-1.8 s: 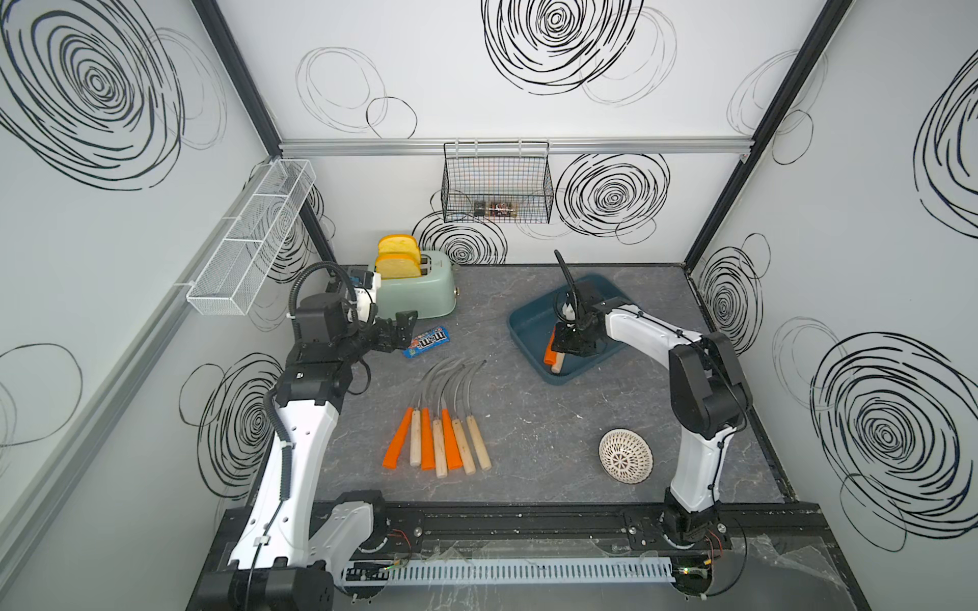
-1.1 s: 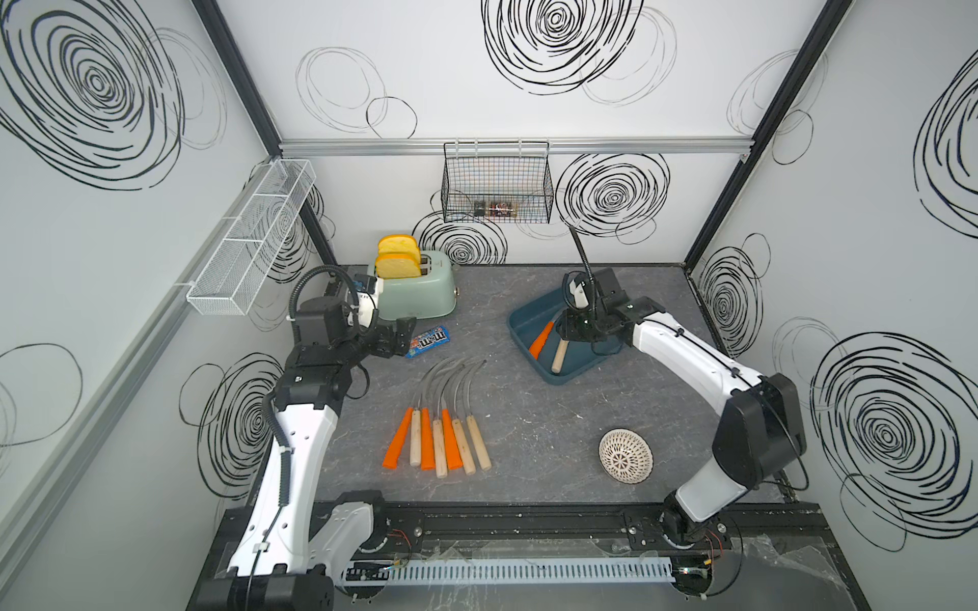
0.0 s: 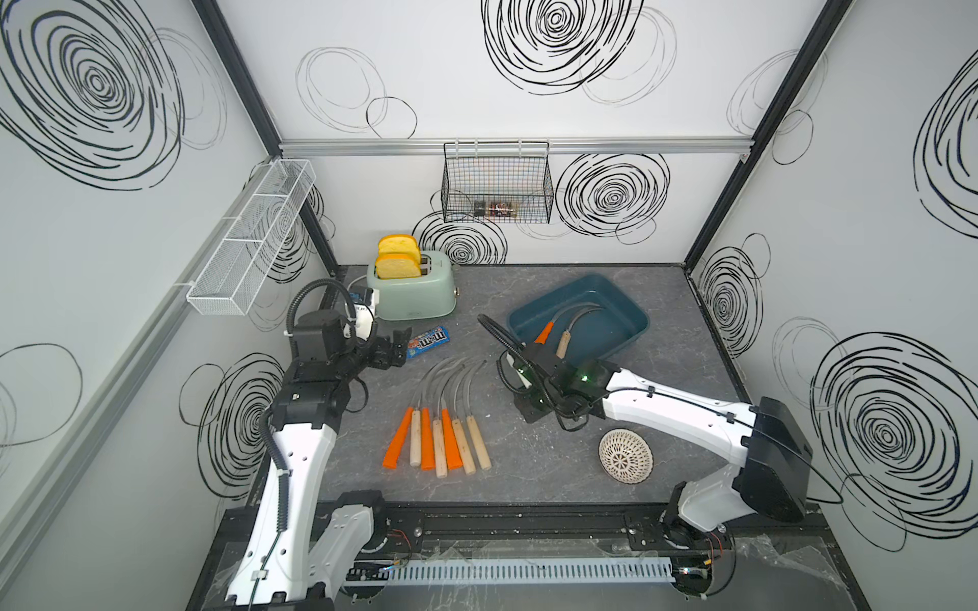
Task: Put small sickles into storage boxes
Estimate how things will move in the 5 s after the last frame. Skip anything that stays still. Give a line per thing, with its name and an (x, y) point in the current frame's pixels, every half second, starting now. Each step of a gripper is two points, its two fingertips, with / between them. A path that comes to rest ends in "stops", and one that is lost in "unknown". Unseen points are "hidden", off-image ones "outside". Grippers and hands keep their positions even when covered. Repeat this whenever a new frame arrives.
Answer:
robot's left gripper: (369, 322)/(410, 330) (356, 326)/(398, 328) (349, 327)/(389, 326) (340, 326)/(382, 329) (348, 330)/(388, 333) (345, 328)/(384, 329) (339, 326)/(378, 326) (341, 328)/(379, 328) (343, 327)/(381, 328) (347, 329)/(385, 333) (356, 331)/(392, 340)
robot's right gripper: (516, 405)/(529, 397) (496, 423)/(508, 415) (480, 423)/(492, 415) (480, 431)/(493, 423) (473, 437)/(487, 428) (468, 438)/(481, 429) (471, 440)/(484, 431) (471, 442)/(484, 433) (472, 444)/(485, 435) stops

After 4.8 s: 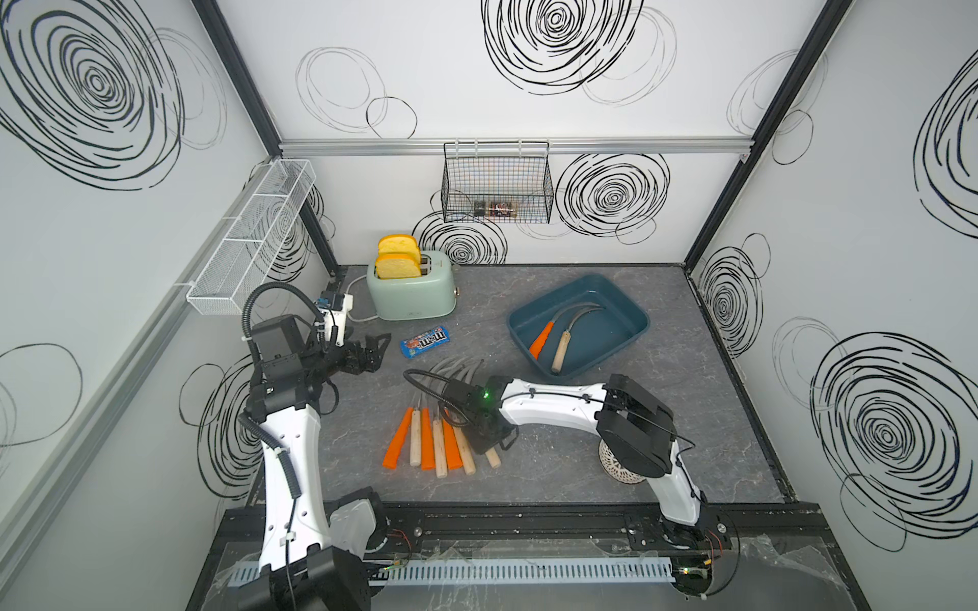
wooden-handled sickle: (477, 419) (477, 419) (477, 419) (478, 419) (478, 419) (477, 417) (477, 417) (484, 417) (488, 412) (492, 397) (509, 365)
robot's right gripper: (479, 445)/(492, 436) (480, 448)/(492, 439) (480, 448)/(493, 440) (482, 450)/(494, 442) (484, 453)/(495, 445) (486, 452)/(493, 447) (487, 450)/(494, 445) (494, 450)/(501, 445) (496, 445)/(503, 440) (498, 430)/(505, 425) (512, 392)/(520, 388)

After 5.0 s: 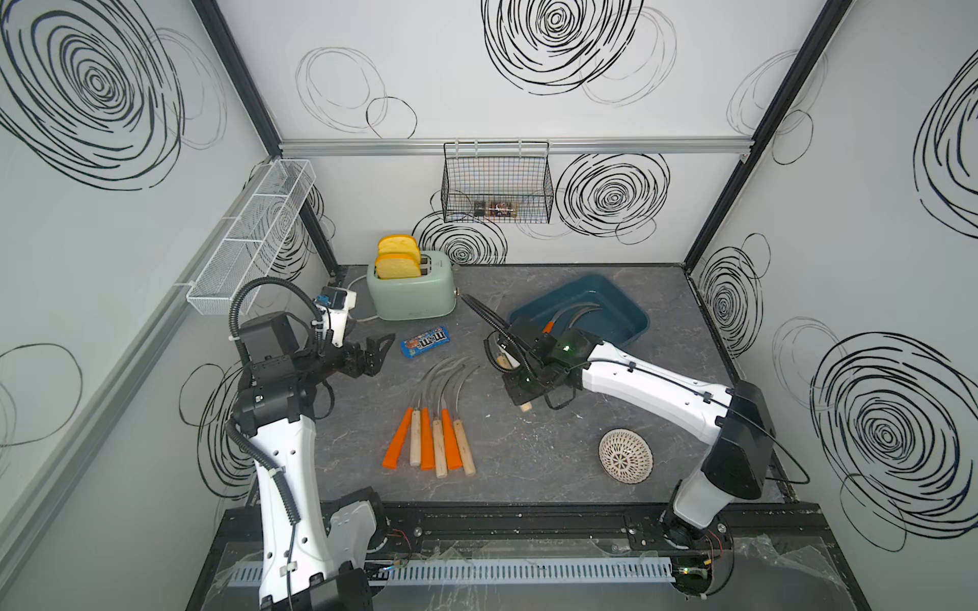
wooden-handled sickle: (509, 365) (537, 349) (566, 333) (579, 323) (578, 322) (577, 319) (577, 313) (577, 315) (576, 317) (577, 326) (575, 331)
robot's left gripper: (357, 322)/(394, 336) (361, 322)/(397, 336) (368, 319)/(403, 334) (376, 313)/(409, 325) (392, 314)/(425, 326) (388, 313)/(423, 327) (394, 316)/(425, 329) (389, 305)/(422, 316) (381, 303)/(417, 314) (380, 307)/(416, 318) (384, 314)/(419, 324)
robot's right gripper: (512, 392)/(520, 388) (541, 362)/(549, 360) (569, 349)/(577, 349) (574, 341)/(581, 342) (570, 339)/(577, 341) (568, 349)/(575, 350) (568, 338)/(574, 340) (568, 334)/(575, 336) (570, 334)/(577, 337) (569, 344)/(576, 347) (565, 348)/(572, 351)

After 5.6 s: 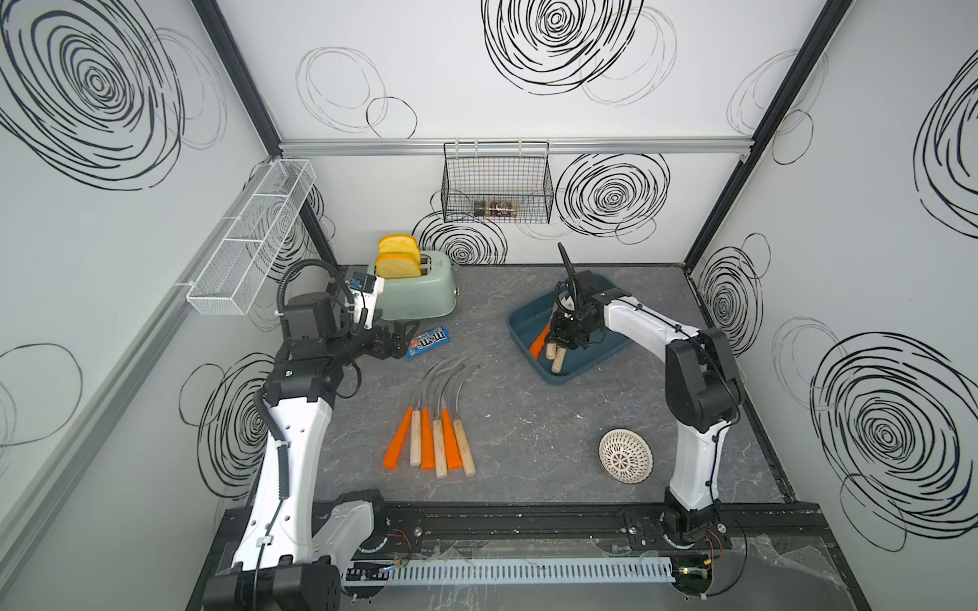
robot's right gripper: (547, 341)/(553, 344) (551, 349)/(557, 352) (551, 342)/(557, 346) (551, 343)/(557, 347) (549, 346)/(555, 349) (547, 341)/(554, 345) (547, 342)/(556, 346) (551, 326)/(562, 329) (547, 331)/(564, 329) (569, 322)/(594, 322) (582, 314)/(619, 318)

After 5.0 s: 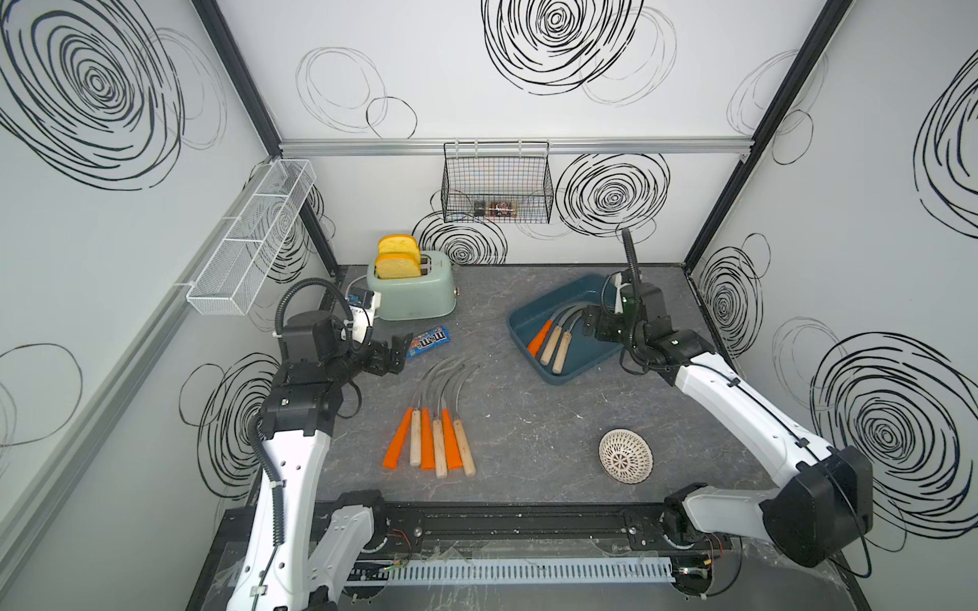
robot's left gripper: (371, 324)/(411, 336) (373, 337)/(413, 348) (366, 350)/(406, 354) (361, 350)/(401, 354) (356, 350)/(396, 355) (354, 350)/(395, 355) (355, 354)/(395, 358) (348, 350)/(389, 350) stops
robot's right gripper: (584, 313)/(620, 318) (549, 339)/(581, 336) (493, 397)/(521, 383) (477, 436)/(504, 419) (464, 440)/(488, 424) (458, 449)/(479, 434) (460, 445)/(480, 429) (462, 448)/(480, 433) (461, 451)/(479, 437) (463, 455)/(479, 441) (469, 453)/(481, 443)

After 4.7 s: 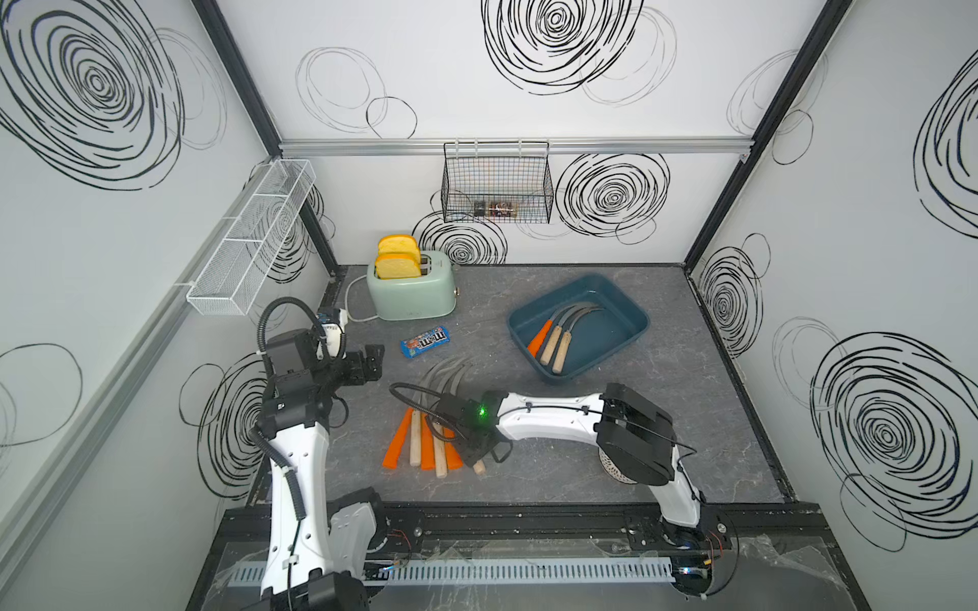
wooden-handled sickle: (463, 423) (465, 421) (467, 420) (471, 419) (475, 416) (486, 402) (505, 376) (527, 352) (548, 338) (562, 328) (569, 322)
robot's left gripper: (342, 350)/(382, 348) (343, 349)/(383, 348) (342, 347)/(383, 346) (343, 346)/(383, 346) (342, 346)/(383, 345) (342, 345)/(382, 344) (341, 342)/(381, 341) (344, 333)/(384, 334) (361, 326)/(401, 333) (367, 326)/(405, 334) (370, 323)/(408, 332)
robot's right gripper: (465, 455)/(480, 442) (470, 453)/(480, 444) (472, 450)/(479, 444) (476, 448)/(483, 443) (484, 445)/(491, 439) (483, 435)/(490, 429) (501, 403)/(508, 398) (527, 373)/(535, 370) (544, 359)/(551, 358) (562, 342)/(569, 343) (565, 333)/(572, 336)

